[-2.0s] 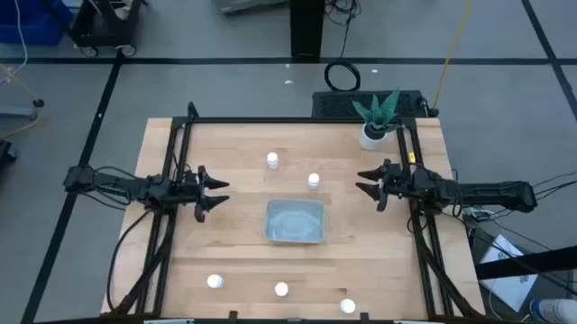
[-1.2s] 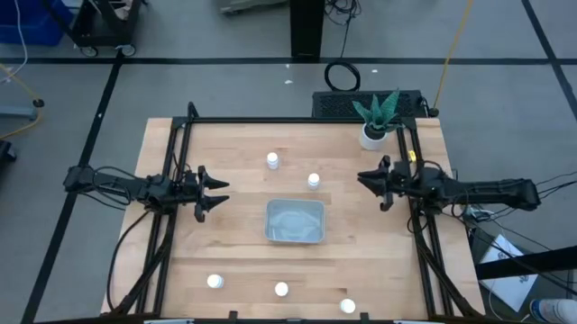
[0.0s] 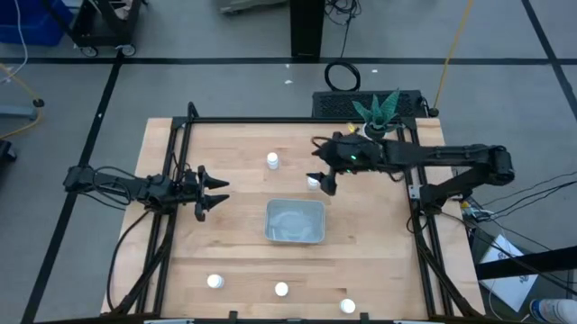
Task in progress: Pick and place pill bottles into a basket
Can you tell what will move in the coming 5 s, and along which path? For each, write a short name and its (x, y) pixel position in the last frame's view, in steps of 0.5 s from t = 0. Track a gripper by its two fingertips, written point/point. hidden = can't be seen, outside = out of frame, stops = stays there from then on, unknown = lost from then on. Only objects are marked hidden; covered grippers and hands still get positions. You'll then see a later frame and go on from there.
white pill bottle: (313, 181) (313, 181) (313, 181) (313, 181) (313, 181) (313, 181) (313, 181) (311, 167) (310, 179) (304, 200) (299, 214)
robot's right gripper: (306, 173)/(312, 154) (307, 170)/(314, 154) (306, 179)/(312, 163) (310, 184)/(316, 168) (309, 183)/(314, 167) (310, 181)/(314, 169) (311, 179)/(313, 172) (309, 168)/(312, 161) (314, 179)/(316, 169) (303, 213)/(305, 203) (300, 222)/(302, 213)

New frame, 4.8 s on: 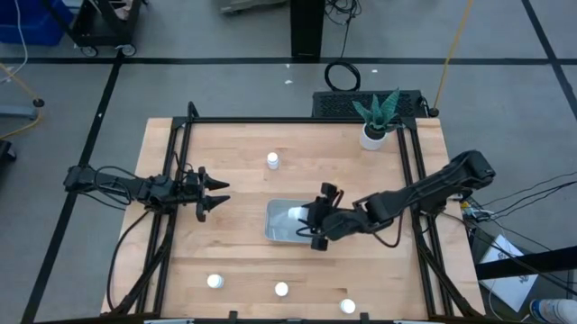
white pill bottle: (299, 214) hidden hidden hidden hidden hidden hidden (307, 229) stops
robot's left gripper: (230, 185)/(231, 197) (230, 185)/(231, 197) (230, 185)/(231, 197) (230, 185)/(231, 197) (230, 185)/(231, 197) (230, 185)/(231, 197) (230, 184)/(230, 196) (224, 166)/(225, 176) (240, 150)/(248, 160) (268, 137)/(281, 147) (266, 137)/(278, 148)
robot's right gripper: (299, 219)/(301, 209) (302, 224)/(305, 215) (302, 228)/(304, 220) (303, 231)/(306, 223) (304, 233)/(307, 222) (301, 230)/(305, 214) (301, 206)/(308, 188) (317, 205)/(326, 186) (339, 204)/(344, 184) (358, 218)/(354, 195) (365, 228)/(359, 205)

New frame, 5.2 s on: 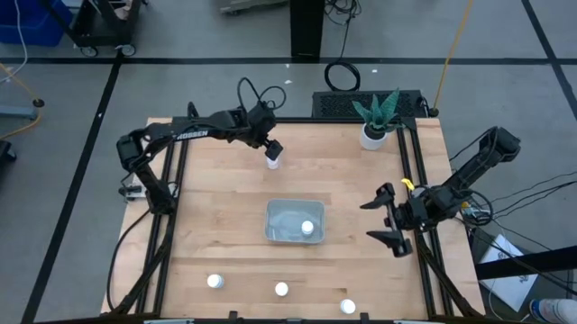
white pill bottle: (272, 161) (272, 161) (272, 161) hidden hidden hidden hidden (275, 160) (282, 185) (283, 209) (283, 224)
robot's left gripper: (265, 139)/(277, 149) (265, 145)/(276, 155) (265, 150)/(277, 160) (266, 153)/(276, 162) (268, 154)/(276, 161) (270, 155)/(276, 161) (269, 154)/(274, 160) (271, 153)/(276, 160) (280, 179)/(282, 188) (282, 201)/(284, 211) (281, 214)/(282, 225)

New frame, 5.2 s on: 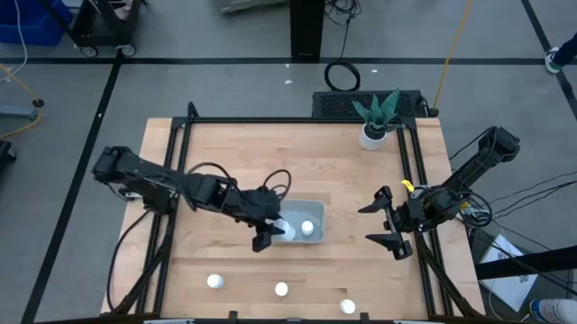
white pill bottle: (284, 229) (286, 228) (288, 225) (294, 223) (299, 221) (299, 221) (299, 221) (299, 221) (299, 221) hidden hidden
robot's left gripper: (283, 219)/(285, 231) (285, 222)/(286, 233) (283, 219)/(284, 230) (285, 222)/(285, 228) (287, 214)/(290, 227) (282, 207)/(283, 221) (255, 201)/(253, 211) (251, 203)/(249, 212) (236, 202)/(234, 209) stops
robot's right gripper: (366, 235)/(359, 212) (365, 235)/(358, 212) (365, 235)/(358, 213) (365, 236)/(358, 213) (356, 233)/(353, 210) (338, 216)/(341, 194) (309, 210)/(311, 188) (293, 215)/(290, 195) (292, 218)/(287, 202) (298, 226)/(290, 214) (295, 230)/(287, 218)

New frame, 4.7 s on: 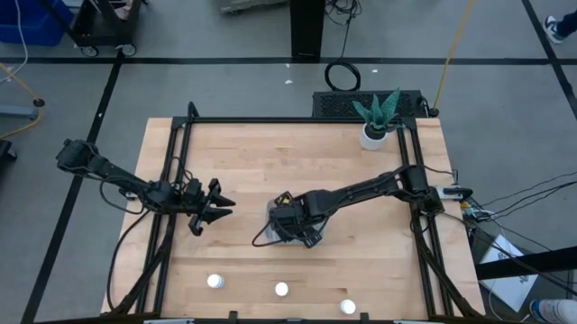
robot's right gripper: (296, 229)/(288, 216) (296, 230)/(288, 218) (298, 230)/(290, 218) (299, 231)/(291, 220) (297, 227)/(293, 220) (294, 226)/(290, 220) (293, 223)/(289, 217) (291, 226)/(286, 218) (292, 223)/(289, 216) (283, 220)/(280, 213) (272, 212)/(271, 203)

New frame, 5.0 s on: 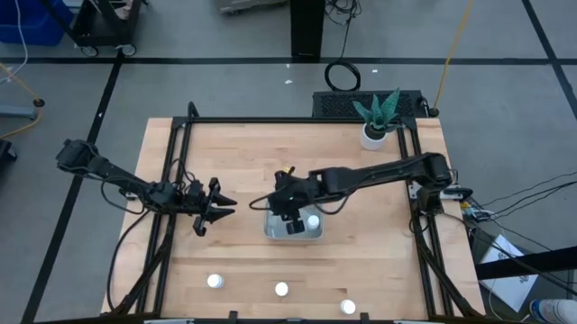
robot's left gripper: (237, 204)/(235, 211) (239, 197)/(238, 208) (247, 193)/(248, 214) (260, 199)/(261, 221) (266, 195)/(267, 216) (270, 199)/(270, 213) stops
robot's right gripper: (272, 212)/(271, 203) (255, 211)/(254, 201) (249, 213)/(247, 203) (255, 208)/(254, 198) (257, 206)/(256, 196) (256, 207)/(256, 197) (257, 202)/(258, 189) (263, 209)/(263, 199) (266, 196)/(268, 186) (268, 189)/(272, 177) (268, 197)/(271, 178)

